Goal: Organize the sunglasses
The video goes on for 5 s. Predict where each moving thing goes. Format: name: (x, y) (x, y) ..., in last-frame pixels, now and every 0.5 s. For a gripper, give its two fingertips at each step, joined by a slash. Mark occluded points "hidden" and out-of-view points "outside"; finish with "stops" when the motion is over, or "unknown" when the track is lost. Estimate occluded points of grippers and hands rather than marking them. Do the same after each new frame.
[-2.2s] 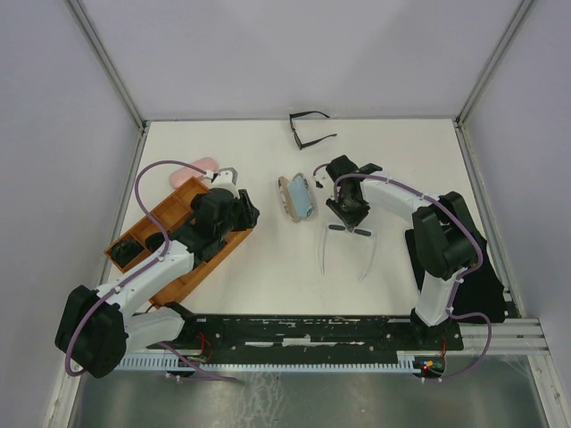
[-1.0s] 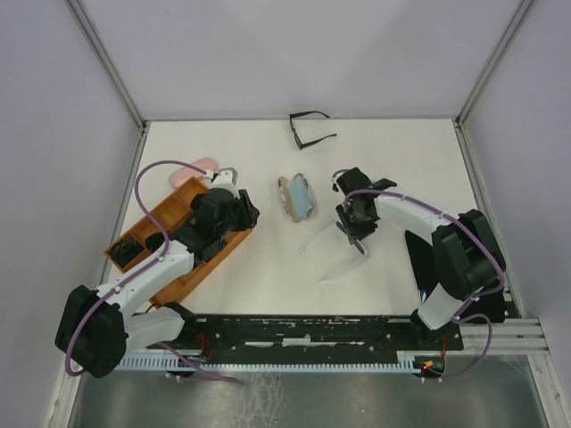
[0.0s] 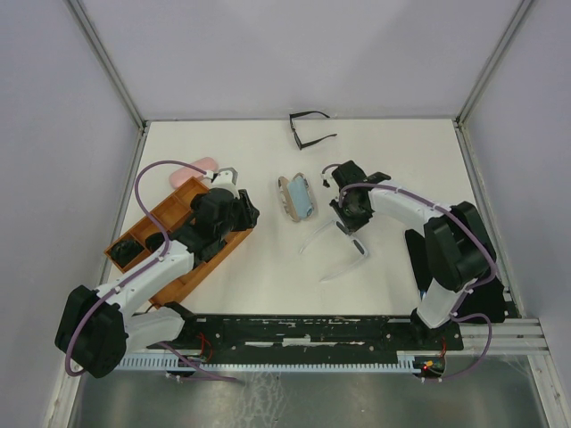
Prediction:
white-framed sunglasses: (344, 244) (344, 244) (344, 244) (344, 243) (335, 239) (327, 234) (327, 228) (326, 228) (325, 229) (321, 226) (334, 209)
robot's left gripper: (247, 213)/(257, 211) (247, 212)/(257, 211) (247, 212)/(257, 211) (247, 212)/(257, 211) (251, 204)/(262, 203) (272, 205)/(283, 206) (282, 206)/(294, 207) (289, 208)/(301, 209) (297, 213)/(309, 215) (300, 213)/(312, 215) (299, 207)/(311, 209)
robot's right gripper: (349, 232)/(352, 231) (350, 234)/(353, 232) (351, 236)/(354, 234) (352, 236)/(352, 236) (349, 231)/(349, 231) (336, 225)/(336, 225) (335, 221)/(335, 221) (333, 222)/(333, 222) (330, 222)/(330, 222) (324, 223)/(324, 223) (334, 212)/(334, 212)

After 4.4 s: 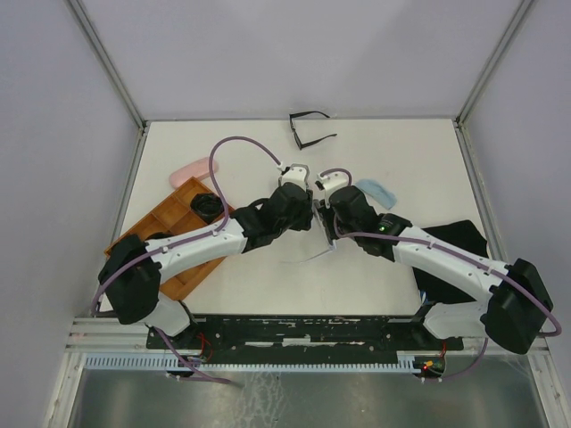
white-framed sunglasses: (319, 228) (332, 211) (345, 191) (348, 184) (344, 191) (340, 195) (336, 197) (338, 200) (349, 206) (352, 212) (352, 213)
robot's left gripper: (300, 213)/(312, 215) (299, 208)/(312, 211) (296, 216)/(308, 221) (298, 220)/(309, 225) (303, 208)/(315, 213) (308, 203)/(320, 208) (312, 200)/(324, 205) (314, 198)/(326, 203) (280, 188)/(295, 190) (274, 191)/(290, 188) (280, 200)/(294, 196)
robot's right gripper: (324, 223)/(324, 223) (332, 214)/(332, 214) (355, 186)/(355, 186) (354, 182)/(354, 182) (348, 193)/(348, 193) (343, 194)/(343, 194) (338, 197)/(338, 197) (336, 199)/(336, 199) (352, 202)/(352, 202) (354, 212)/(354, 212) (355, 213)/(355, 213)

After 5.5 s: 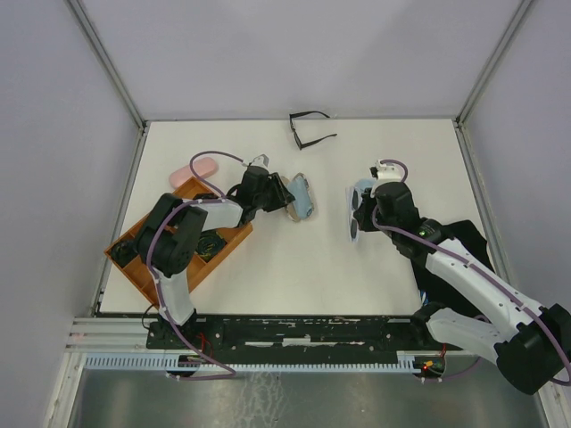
white-framed sunglasses: (352, 214) (353, 215) (353, 216) (351, 220) (351, 225) (349, 228) (336, 232) (323, 237) (312, 240) stops
patterned glasses case with blue lining: (296, 197) (297, 201) (296, 211) (295, 227) (298, 237) (300, 242) (303, 242) stops
robot's left gripper: (286, 201)/(294, 198) (288, 202)/(292, 200) (280, 210)/(284, 209) (283, 227)/(287, 227) (284, 238)/(290, 238) (285, 238)/(295, 239) (290, 238)/(300, 238) stops
robot's right gripper: (356, 213)/(356, 213) (356, 214)/(356, 214) (355, 215)/(355, 215) (353, 219)/(353, 219) (353, 222)/(353, 222) (351, 227)/(351, 227) (339, 230)/(339, 230) (323, 237)/(323, 237) (312, 237)/(312, 237) stops

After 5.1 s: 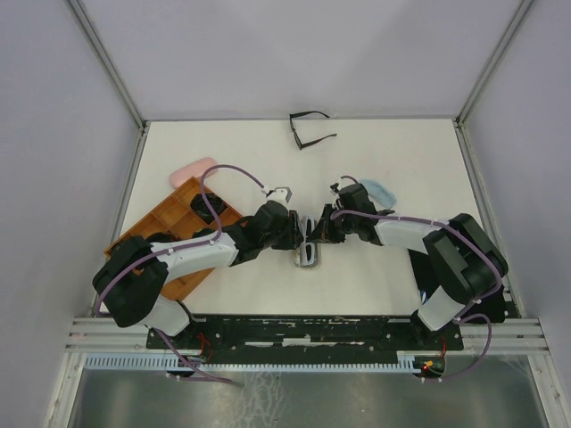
robot's right gripper: (309, 240)/(309, 240) (309, 241)/(309, 241) (309, 241)/(310, 241) (310, 240)/(314, 241) (315, 240)/(320, 241) (315, 237)/(323, 239) (313, 239)/(320, 240) (313, 240)/(318, 241) (313, 239)/(319, 240) (324, 234)/(330, 234) (323, 243)/(327, 243)

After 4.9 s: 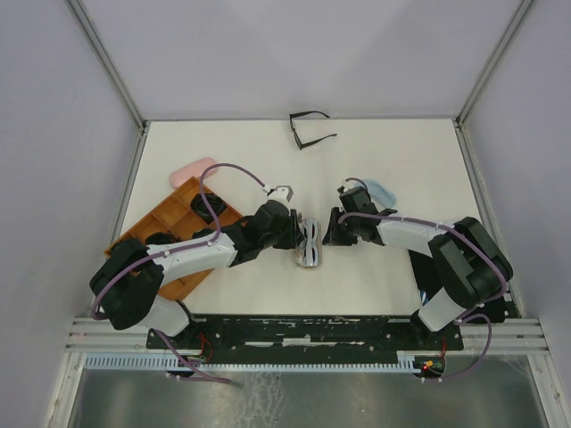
patterned glasses case with blue lining: (309, 242) (308, 243) (308, 243) (308, 244) (309, 245) (310, 246) (305, 236) (283, 199) (273, 190) (266, 185) (267, 185)
robot's left gripper: (296, 237)/(303, 237) (301, 235)/(308, 236) (303, 235)/(311, 236) (302, 240)/(311, 241) (294, 236)/(319, 239) (296, 240)/(324, 247) (297, 245)/(316, 249) (272, 200)/(291, 202) (257, 186)/(275, 187) stops
robot's right gripper: (324, 242)/(328, 243) (319, 243)/(323, 244) (319, 243)/(322, 243) (321, 238)/(327, 239) (339, 227)/(358, 230) (369, 221)/(392, 228) (370, 225)/(394, 233) (366, 228)/(390, 233) (361, 233)/(385, 236) stops

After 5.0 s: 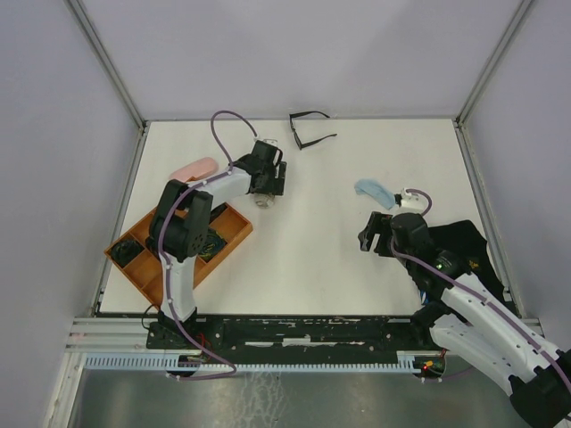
pink glasses case: (194, 172) (194, 172) (194, 172) (194, 172) (194, 172) (193, 172) (204, 159) (246, 140) (291, 176) (306, 214) (305, 228)
robot's left gripper: (254, 188)/(278, 191) (217, 148)/(244, 150) (187, 145)/(212, 152) (194, 162)/(216, 172) (192, 163)/(213, 174) (194, 166)/(208, 174) (196, 151)/(211, 160) (247, 119)/(264, 130) (302, 169)/(318, 173) (301, 209)/(319, 211) (297, 229)/(316, 232)
robot's right gripper: (360, 235)/(384, 238) (361, 234)/(385, 236) (359, 233)/(384, 233) (357, 230)/(382, 229) (355, 232)/(380, 231) (354, 231)/(379, 230) (356, 230)/(381, 229) (370, 221)/(396, 224) (383, 215)/(408, 221) (379, 219)/(404, 225) (371, 223)/(396, 228)

